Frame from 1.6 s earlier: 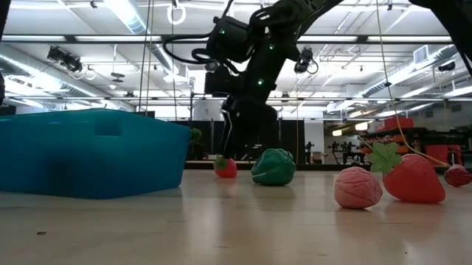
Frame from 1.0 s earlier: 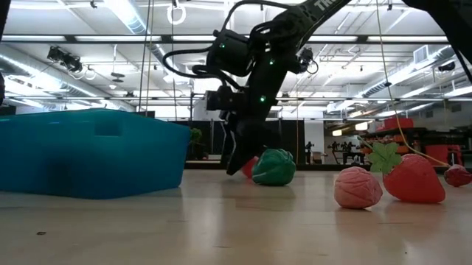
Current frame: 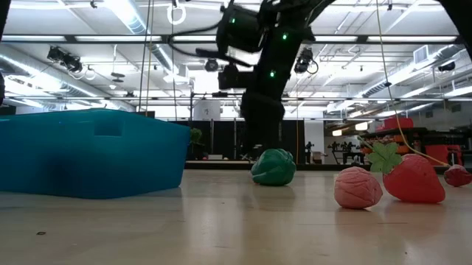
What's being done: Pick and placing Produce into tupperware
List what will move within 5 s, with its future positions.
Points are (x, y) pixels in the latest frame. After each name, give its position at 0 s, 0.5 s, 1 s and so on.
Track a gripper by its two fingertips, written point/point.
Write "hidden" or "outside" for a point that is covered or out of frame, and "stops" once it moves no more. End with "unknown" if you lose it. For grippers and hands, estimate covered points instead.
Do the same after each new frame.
small red strawberry: hidden hidden hidden hidden hidden (235, 145) (169, 94) hidden hidden hidden hidden
robot's left gripper: (188, 0)/outside (187, 0)/outside (187, 0)/outside (187, 0)/outside (187, 0)/outside (187, 1)/outside outside outside outside outside (201, 50)/(197, 48)
robot's right gripper: (244, 152)/(245, 144) (251, 152)/(258, 145) (261, 169)/(267, 159) (258, 169)/(266, 162) (263, 176)/(268, 170) (231, 156)/(237, 153) (147, 74)/(158, 88) (133, 113)/(146, 125) (136, 120)/(148, 129) (225, 50)/(225, 69) outside/(333, 9)

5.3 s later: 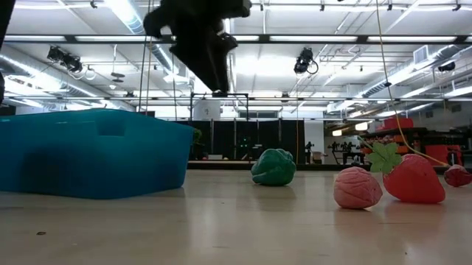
green bell pepper: (274, 168) (274, 168) (277, 168) (281, 168) (282, 168) (282, 168) (282, 168) (281, 168) (280, 168) (279, 161) (278, 153)
teal plastic container: (93, 153) (93, 153) (96, 134) (99, 114) (101, 141) (102, 149) stops
robot's left gripper: (225, 90)/(216, 89) (257, 136)/(241, 146) (275, 155)/(259, 169) (273, 149)/(259, 164) (255, 128)/(237, 142) (284, 98)/(276, 101) (285, 123)/(279, 126) (288, 145)/(280, 154) (290, 159)/(284, 167) (288, 167)/(283, 176) (288, 157)/(282, 166)

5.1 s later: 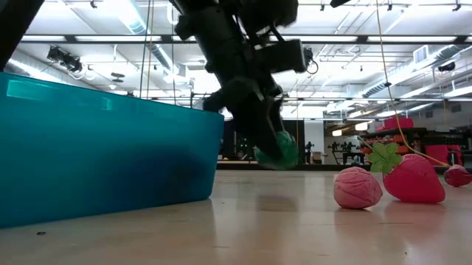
green bell pepper: (277, 151) (208, 120) (139, 89) hidden hidden hidden hidden hidden hidden hidden hidden
robot's left gripper: (285, 149)/(280, 157) (236, 81)/(223, 76) (157, 82)/(135, 65) (76, 132)/(28, 117) (33, 169)/outside (66, 166)/(21, 170) (90, 168)/(55, 165) (91, 169)/(45, 162) (72, 145)/(58, 125) (152, 79)/(142, 48) (226, 19)/(236, 12)
robot's right gripper: outside/(332, 6) outside/(332, 7) outside/(332, 7) outside/(332, 7) outside/(332, 7) outside/(333, 7) outside/(332, 7) outside/(332, 7) (353, 54)/(351, 61) (369, 73)/(356, 97) (357, 147)/(343, 160)

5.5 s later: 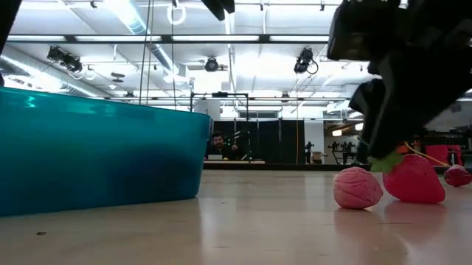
large red strawberry: (411, 177) (310, 122) (210, 67) (127, 123) (83, 178) stops
pink toy cabbage: (358, 188) (358, 188) (358, 188) (358, 188) (358, 188) (358, 188) (358, 188) (357, 187) (355, 184) (221, 72) (159, 83)
robot's left gripper: (221, 19)/(230, 13) (221, 18)/(229, 12) outside outside outside outside stops
robot's right gripper: (372, 156)/(360, 162) (346, 153)/(345, 153) (194, 34)/(194, 34) (106, 96)/(106, 97) (128, 100)/(136, 106) (291, 48)/(283, 64) (341, 167)/(321, 161) (364, 201)/(345, 186) (352, 200)/(346, 193) (220, 83)/(221, 85) (148, 78)/(152, 84)

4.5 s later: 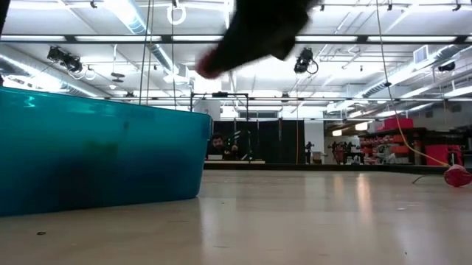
pink toy cabbage: (212, 64) (155, 85) hidden hidden hidden hidden hidden hidden hidden hidden hidden
robot's right gripper: (211, 74)/(213, 77) (148, 83)/(152, 89) (150, 92)/(157, 102) (229, 70)/(230, 82) (362, 70)/(362, 71) (423, 125)/(425, 125) (464, 151)/(457, 149) outside/(467, 160) (461, 166)/(455, 162) (461, 173)/(458, 168) (466, 175)/(465, 172)

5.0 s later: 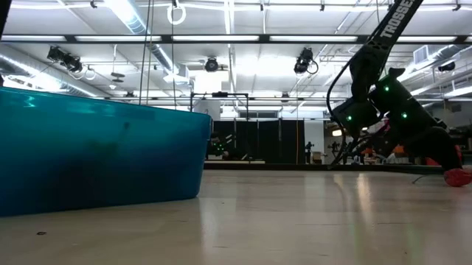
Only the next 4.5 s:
small peach-colored fruit: hidden (412, 170) (261, 82) (202, 88) hidden hidden hidden hidden hidden hidden
robot's left gripper: outside outside outside outside (209, 2)/(216, 4) outside/(226, 1) outside outside outside outside
robot's right gripper: (467, 176)/(465, 172) (412, 171)/(412, 171) (259, 80)/(259, 82) (164, 88)/(165, 91) (137, 91)/(139, 94) (147, 111)/(151, 116) (153, 120)/(160, 128) (159, 103)/(164, 113) (340, 60)/(332, 74) (416, 19)/(407, 34)

